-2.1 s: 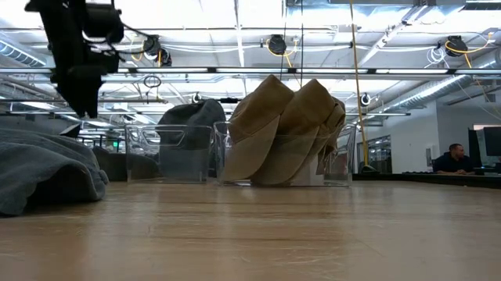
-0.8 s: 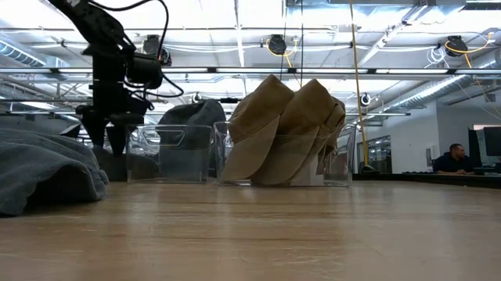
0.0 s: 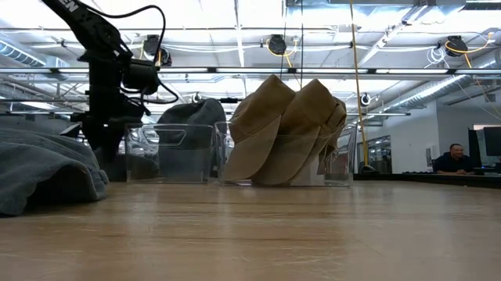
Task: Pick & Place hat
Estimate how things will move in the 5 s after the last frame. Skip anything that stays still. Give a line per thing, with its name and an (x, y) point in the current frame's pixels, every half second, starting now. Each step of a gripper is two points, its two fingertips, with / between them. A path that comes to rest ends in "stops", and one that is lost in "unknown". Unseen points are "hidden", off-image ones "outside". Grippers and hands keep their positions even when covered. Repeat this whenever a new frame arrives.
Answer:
dark gray baseball cap: (119, 165) (115, 156) (119, 115) (139, 68) (149, 33) (153, 22) (174, 15) (205, 10) (227, 2) (228, 2) hidden
black robot gripper: (103, 160)/(109, 162) (105, 140)/(109, 142) (115, 85)/(119, 87) (124, 39)/(128, 41) outside outside outside outside outside outside outside

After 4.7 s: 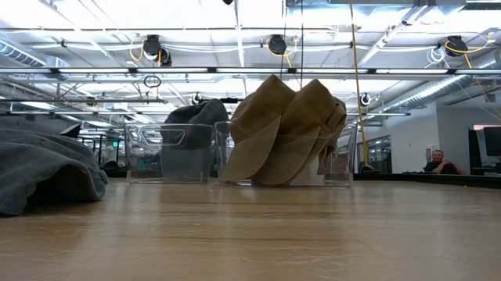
dark gray baseball cap: (228, 2) hidden (263, 6) (285, 10) (264, 7) hidden hidden hidden hidden hidden hidden

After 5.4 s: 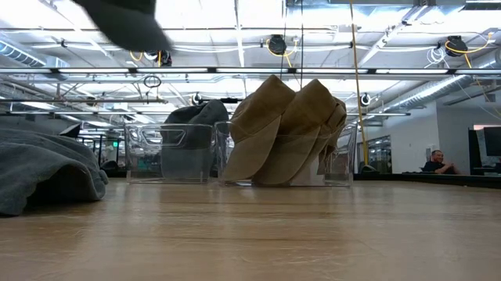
dark gray baseball cap: (125, 22) (139, 53) (160, 75) (178, 96) (184, 115) (185, 127) (184, 132) stops
black robot gripper: outside (142, 8)/(147, 9) (164, 33)/(168, 34) (180, 55)/(185, 56) (192, 72)/(197, 73) (199, 76)/(204, 76) (202, 65)/(205, 63) outside outside outside outside

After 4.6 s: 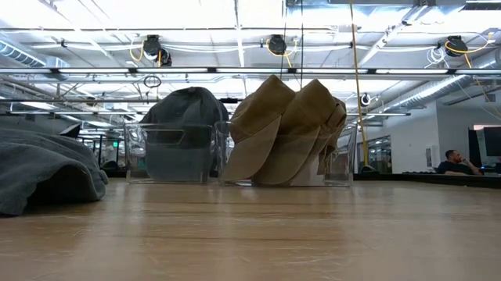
dark gray baseball cap: (45, 170) (45, 170) (45, 170) (45, 170) (45, 170) (45, 170) (45, 170) (46, 170) (51, 155) (60, 119) (58, 95)
black robot gripper: outside outside (59, 28)/(61, 26) (63, 43)/(66, 40) (57, 60)/(66, 52) (42, 90)/(66, 67) (36, 122)/(70, 102) (37, 150)/(65, 143) (56, 136)/(65, 132) (77, 98)/(86, 94) (79, 62)/(87, 59)

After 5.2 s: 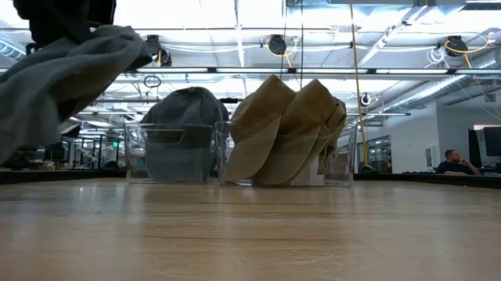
dark gray baseball cap: (59, 84) (114, 62) (134, 42) (148, 27) (162, 26) (187, 27) (219, 24) (233, 22) (231, 22) (249, 21) (298, 20)
black robot gripper: (81, 45)/(89, 42) (124, 12)/(132, 8) outside outside outside outside outside outside outside outside outside

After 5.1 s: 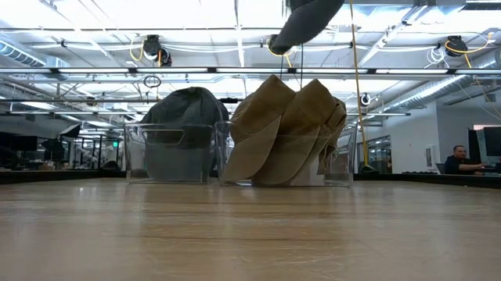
dark gray baseball cap: (308, 20) (244, 12) hidden hidden hidden (165, 7) (158, 4) (154, 7) (155, 12) (157, 18) (151, 24)

